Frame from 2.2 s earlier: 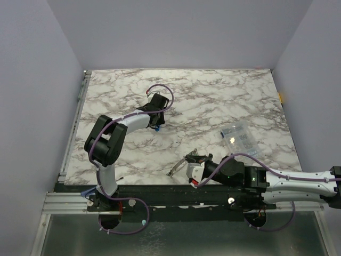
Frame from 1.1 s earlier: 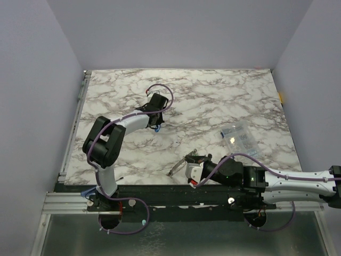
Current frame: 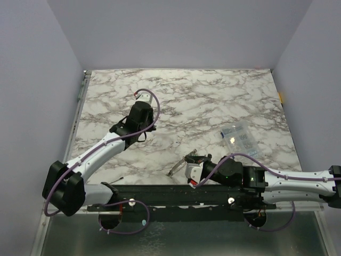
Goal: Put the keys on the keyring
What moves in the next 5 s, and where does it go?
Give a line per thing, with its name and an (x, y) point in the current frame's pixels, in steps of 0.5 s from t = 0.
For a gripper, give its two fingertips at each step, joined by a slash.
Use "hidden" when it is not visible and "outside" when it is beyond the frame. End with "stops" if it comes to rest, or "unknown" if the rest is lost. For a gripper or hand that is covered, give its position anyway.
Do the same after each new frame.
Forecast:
metal keyring holder with rings: (182, 163) (180, 164) (183, 154) (188, 142) (193, 139) (195, 139) (196, 139) (195, 141) (193, 142) stops
key with blue tag: hidden (158, 129) (164, 143) (169, 159) (169, 159) (169, 159) (169, 159) hidden (151, 156) hidden hidden
robot's left gripper: (153, 121)/(153, 121) (159, 122)/(159, 122) (165, 125)/(165, 125) (158, 124)/(167, 130) (154, 142)/(165, 142) (158, 154)/(168, 153) (162, 157)/(170, 156) (166, 155)/(166, 155) (151, 148)/(152, 148) (145, 136)/(157, 137) (136, 145)/(146, 144)
robot's right gripper: (185, 156)/(185, 156) (183, 158)/(183, 158) (182, 158)/(182, 157) (192, 138)/(192, 138) (200, 133)/(200, 133) (201, 132)/(201, 132) (200, 134)/(200, 134) (199, 135)/(199, 135) (198, 136)/(198, 135) stops

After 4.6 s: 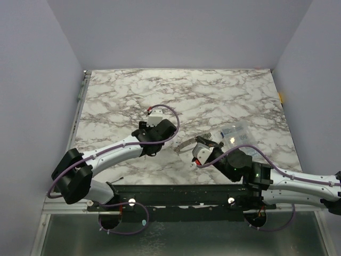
metal keyring holder with rings: (192, 143) (191, 143) (191, 144) (190, 144) (190, 145) (188, 146) (187, 148) (185, 151) (180, 155) (180, 160) (181, 165)
key with blue tag: hidden hidden (152, 153) (152, 152) hidden hidden hidden hidden (158, 132) (169, 137) (173, 145)
robot's left gripper: (144, 136)/(156, 136) (137, 146)/(147, 144) (141, 147)/(148, 145) (143, 147)/(147, 146) (145, 146)/(145, 146) (146, 142)/(146, 142) (148, 138)/(149, 138) (148, 128)/(148, 128) (156, 124)/(156, 124) (172, 131)/(172, 131) (174, 142)/(174, 142)
robot's right gripper: (197, 136)/(197, 136) (196, 137)/(196, 137) (196, 137)/(196, 137) (195, 138)/(195, 138) (194, 139)/(195, 139) (194, 140)/(194, 140) (192, 142)/(192, 142) (188, 146)/(189, 146) (184, 149)/(184, 148) (183, 154)/(183, 153) (184, 158)/(184, 158)

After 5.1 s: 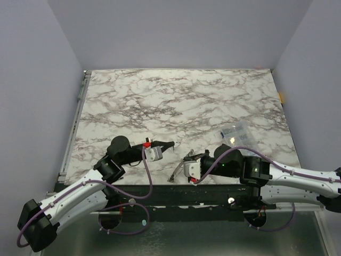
metal keyring holder with rings: (181, 165) (182, 168) (182, 168) (181, 171) stops
key with blue tag: (174, 147) (175, 155) (176, 160) (178, 165) (179, 167) (179, 168) (180, 170) stops
robot's left gripper: (175, 143)/(175, 143) (176, 152)/(176, 152) (177, 159)/(177, 159) (179, 162)/(179, 162) (180, 164)/(180, 164) (181, 166)/(181, 166) stops
robot's right gripper: (184, 159)/(184, 159) (184, 161)/(184, 161) (185, 162)/(185, 162) (184, 164)/(184, 164) stops

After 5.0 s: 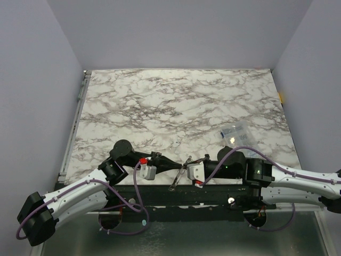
key with blue tag: (182, 171) (182, 169) (182, 168) (182, 168) (182, 169) (182, 170) hidden (180, 170) (178, 165) (181, 169) (181, 170)
robot's left gripper: (182, 167)/(182, 167) (181, 167)/(181, 167) (181, 166)/(181, 166) (179, 159)/(179, 165) (179, 157)/(179, 163) (181, 160)/(180, 165) (181, 161)/(180, 167) (180, 160)/(179, 166) (180, 161)/(179, 167) (175, 154)/(176, 160) (179, 158)/(179, 163)

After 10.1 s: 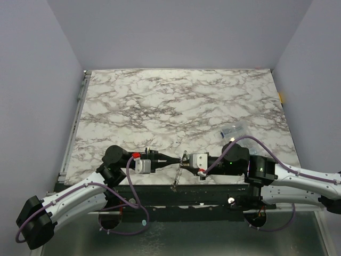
metal keyring holder with rings: (180, 171) (178, 169) (182, 170) (184, 171) (182, 171) (183, 171) (182, 171) (181, 170) (179, 165) (180, 164) (182, 164)
robot's left gripper: (180, 161)/(180, 161) (180, 159)/(180, 163) (176, 153)/(176, 163) (181, 156)/(180, 164) (183, 158)/(182, 165) (183, 160)/(183, 163) (183, 161)/(183, 161) (181, 157)/(181, 157) stops
robot's right gripper: (180, 166)/(180, 163) (181, 161)/(181, 161) (185, 163)/(185, 163) (185, 163)/(185, 163) (184, 162)/(184, 162) (183, 162)/(183, 162) (182, 162)/(182, 162) (182, 161)/(182, 159) (183, 159)/(185, 152) (184, 161)/(186, 149) (184, 161)/(185, 152)

